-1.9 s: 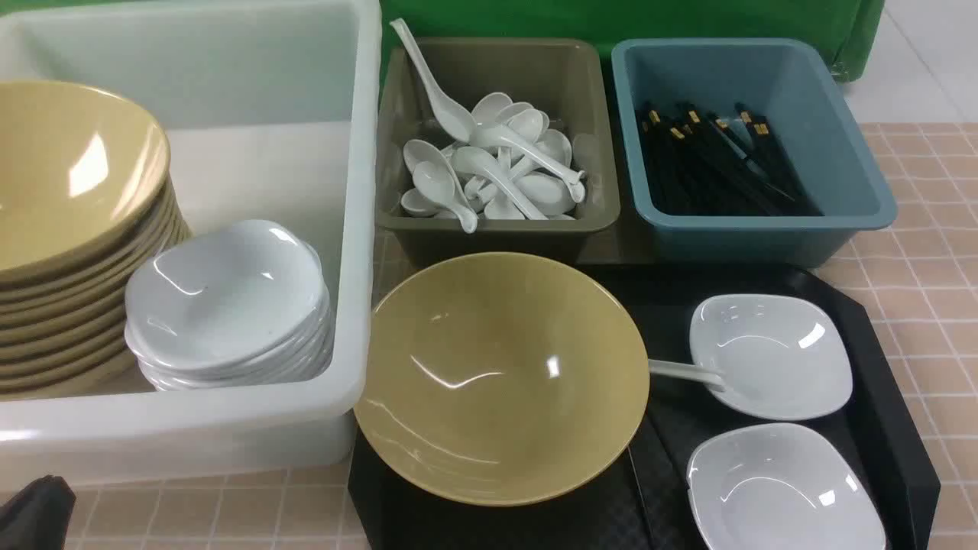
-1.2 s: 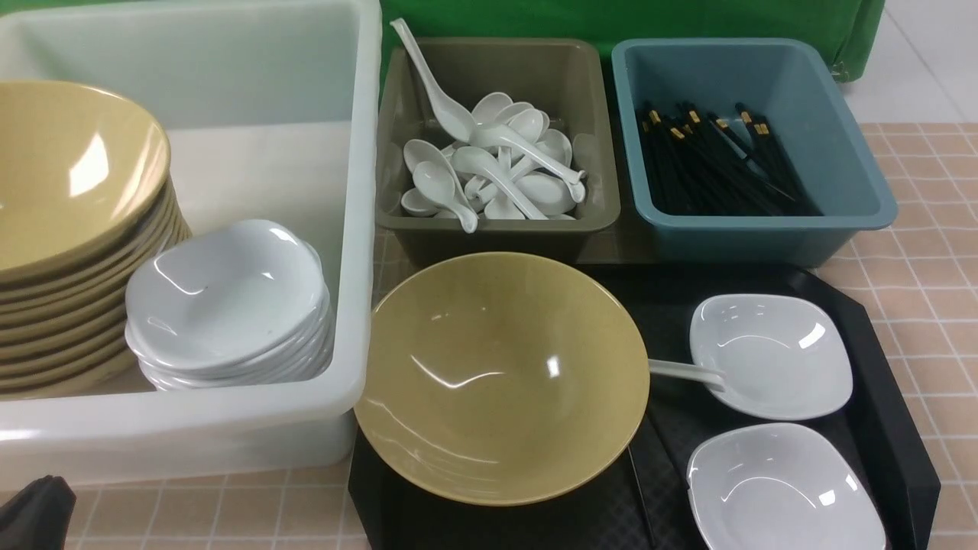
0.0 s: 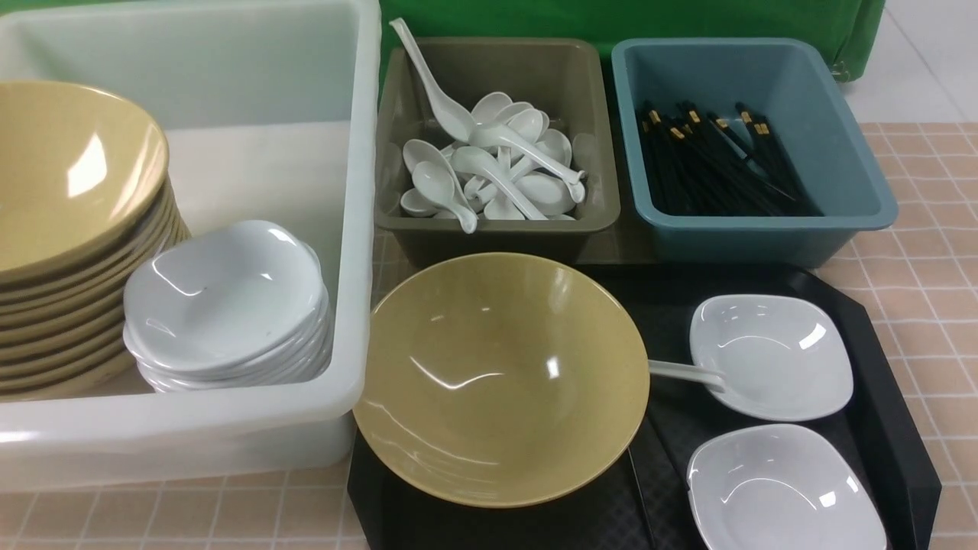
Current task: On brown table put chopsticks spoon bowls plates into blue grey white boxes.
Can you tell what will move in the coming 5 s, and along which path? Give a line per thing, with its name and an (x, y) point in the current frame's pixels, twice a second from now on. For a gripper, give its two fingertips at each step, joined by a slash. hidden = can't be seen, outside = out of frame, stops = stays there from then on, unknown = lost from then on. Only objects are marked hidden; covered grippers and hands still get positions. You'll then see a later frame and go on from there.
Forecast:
large tan bowl: (501, 379) (501, 379) (501, 379) (523, 388) (545, 397) (553, 400) (555, 387) (567, 319) (463, 221) (16, 72) (29, 164)
black chopstick with gold band: (625, 428) (625, 428) (625, 428) hidden hidden hidden hidden hidden (632, 390) stops
robot's left gripper: outside outside (149, 70)/(150, 69) (488, 282)/(489, 282) (615, 417)/(615, 417) (587, 292)/(625, 322) (465, 295)/(520, 326) (484, 324)/(491, 328) (401, 97)/(402, 98) outside outside
robot's right gripper: outside outside outside (966, 474)/(971, 471) (948, 473)/(954, 470) (949, 482)/(956, 479) (950, 485)/(956, 482) (946, 483)/(953, 480) (946, 481)/(952, 478) (942, 455)/(950, 451) (943, 472)/(952, 468)

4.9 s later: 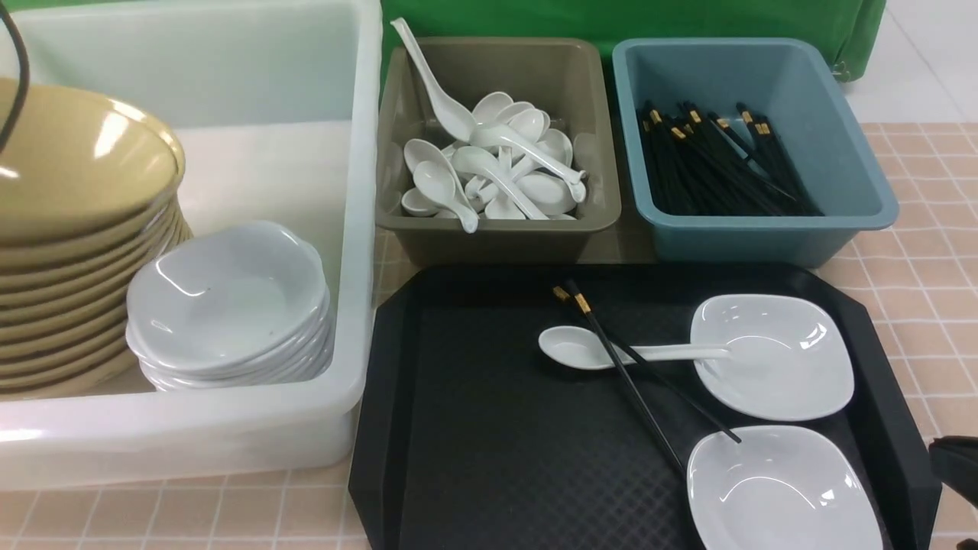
small white dish: (784, 497) (784, 497) (788, 461) (792, 425) (520, 171) (346, 236) (230, 283) (218, 292) stops
small white dish: (772, 356) (772, 356) (772, 356) (772, 356) (772, 356) (772, 356) (772, 356) (772, 356) (772, 356) (764, 360) (750, 367)
black chopstick with gold band: (634, 390) (634, 390) (630, 403) (625, 416) (636, 419) stops
black chopstick with gold band: (648, 364) (648, 364) (629, 374) (610, 385) (632, 385) stops
robot's right gripper: (942, 462)/(951, 458) (896, 508)/(925, 496) (806, 497)/(850, 484) (846, 385)/(854, 381) (474, 137)/(481, 136) (312, 234)/(326, 231) (529, 178)/(560, 158) (764, 378)/(767, 376) (754, 340)/(774, 329) (783, 318)/(827, 301) (785, 347)/(806, 340)

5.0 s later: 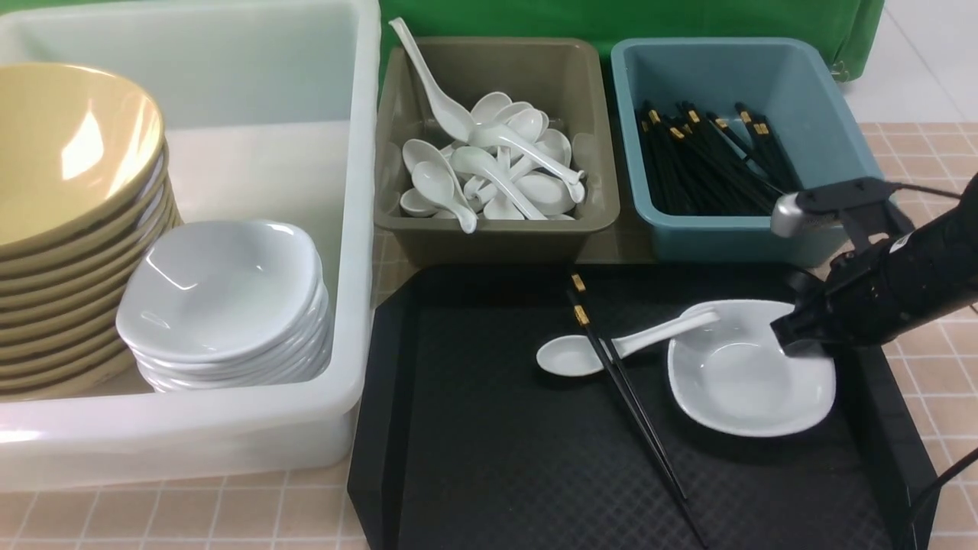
small white dish: (750, 367) (785, 223) (271, 226) (223, 276) (214, 286) stops
black chopstick with gold band: (637, 419) (648, 417) (651, 419) (651, 419) (651, 419) (656, 421) (686, 405) (715, 332) (725, 196) (726, 116) (730, 165)
black chopstick with gold band: (633, 383) (662, 390) (683, 380) (683, 380) (683, 380) (682, 380) (684, 369) (701, 319) (725, 199) (741, 115) (747, 162)
white soup spoon: (625, 342) (637, 359) (637, 359) (637, 359) (637, 359) (641, 359) (646, 362) (650, 364) stops
robot's right gripper: (785, 347)/(806, 340) (820, 178)/(829, 174) (327, 183)/(337, 179) (362, 154)/(412, 117) (676, 316)/(722, 288) (611, 348)/(654, 332) (632, 344)/(641, 341) (649, 321)/(658, 316) (698, 24)/(708, 19) (665, 75)/(700, 59) (615, 282)/(649, 262)

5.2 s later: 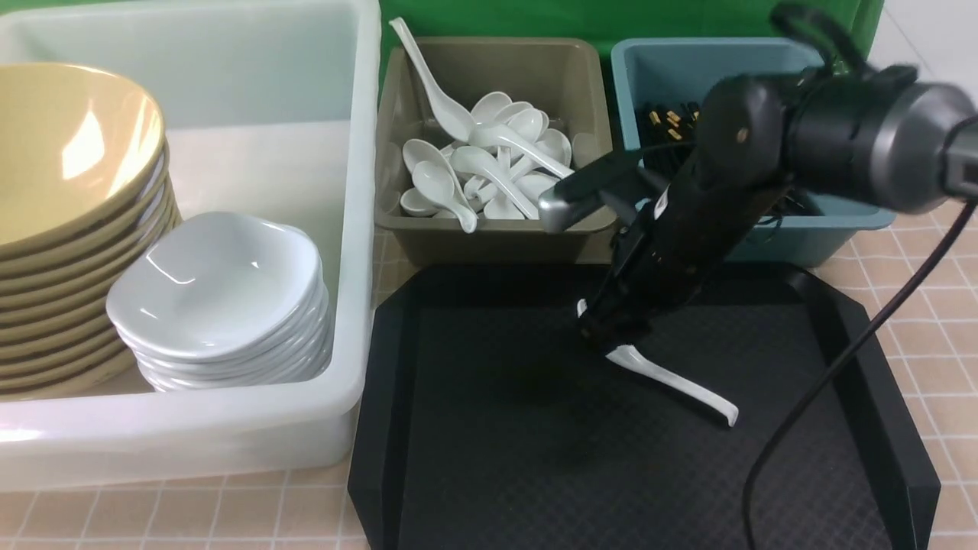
white soup spoon: (657, 361) (656, 333) (550, 55) (497, 141) (475, 176) stops
robot's right gripper: (594, 346)/(626, 322) (585, 323)/(595, 317) (487, 10)/(506, 2) outside (709, 156)/(713, 151) (938, 454)/(943, 449) outside outside outside stops

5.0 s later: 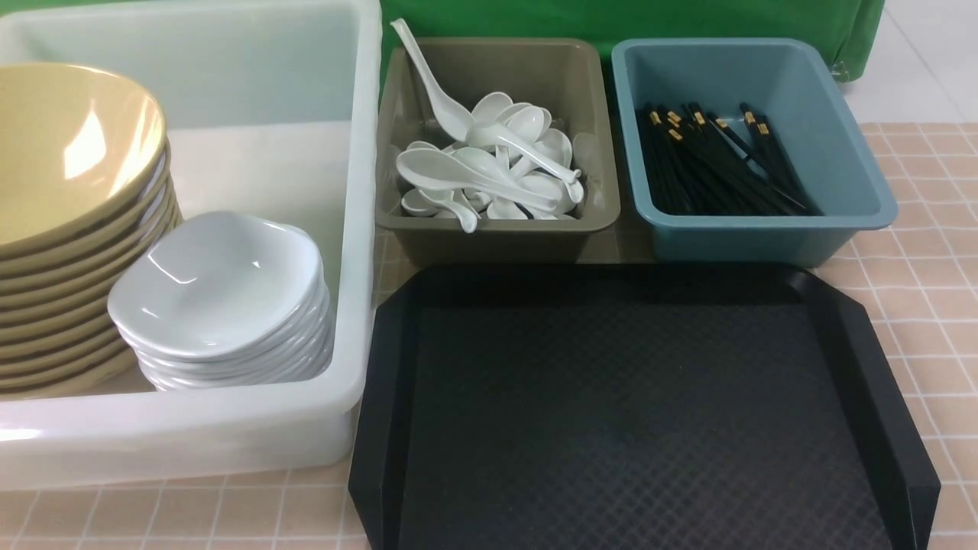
robot's left gripper: outside (69, 495)/(70, 495) (91, 496)/(92, 496) stops

